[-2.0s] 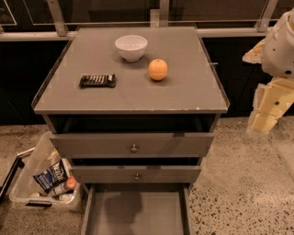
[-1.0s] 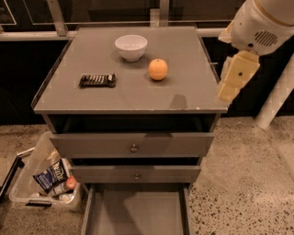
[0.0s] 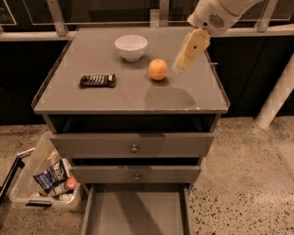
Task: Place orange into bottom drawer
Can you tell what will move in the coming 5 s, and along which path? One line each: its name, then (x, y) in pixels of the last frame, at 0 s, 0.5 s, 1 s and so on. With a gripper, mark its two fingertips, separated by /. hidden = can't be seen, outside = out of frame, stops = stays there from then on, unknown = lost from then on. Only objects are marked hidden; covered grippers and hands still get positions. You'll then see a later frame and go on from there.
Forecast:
robot gripper: (177, 70)/(188, 20) (174, 72)/(186, 26) (171, 75)/(184, 32) (167, 77)/(180, 37) (162, 78)/(176, 42) (157, 78)/(171, 44) (153, 80)/(168, 47) (152, 81)/(166, 50) (151, 80)/(164, 53) (150, 79)/(162, 56) (150, 77)/(159, 59)

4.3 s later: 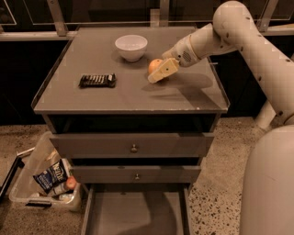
orange: (158, 70) (157, 70) (157, 70) (157, 72) (159, 72) (166, 72) (175, 80) (185, 92) (188, 126) (184, 129) (170, 142)
robot gripper: (150, 80)/(163, 56) (150, 78)/(160, 58) (151, 76)/(157, 61) (150, 76)/(155, 64) (153, 77)/(157, 63) (160, 78)/(164, 63) (169, 88)/(173, 69) (178, 102)/(183, 80) (181, 137)/(187, 112) (176, 139)/(182, 114) (163, 151)/(169, 128)

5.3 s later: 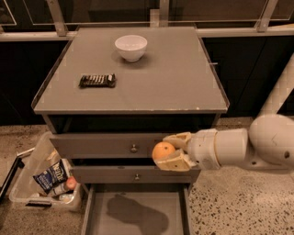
orange: (164, 153) (163, 163) (163, 168) (162, 171) (160, 179) (158, 190) (156, 201) (158, 202) (156, 201) stops
robot gripper: (157, 162)/(163, 140) (156, 171)/(164, 150) (155, 176)/(164, 155) (154, 179)/(163, 158) (154, 188)/(161, 167) (152, 199)/(158, 179) (151, 210)/(156, 190) (153, 210)/(159, 191) (151, 208)/(157, 191) stops

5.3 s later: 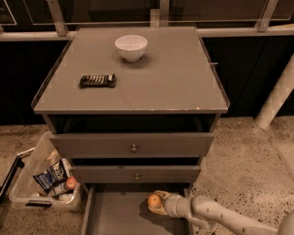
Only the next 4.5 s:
orange: (154, 201) (154, 203) (153, 207) (152, 208) (150, 211) (149, 214) stops
robot gripper: (149, 208)/(155, 192) (149, 211)/(154, 194) (148, 214)/(153, 198) (148, 215)/(152, 199) (146, 218)/(151, 202) (146, 221)/(150, 205) (145, 222)/(150, 205) (145, 222)/(150, 205) (146, 228)/(153, 201) (146, 233)/(157, 198)

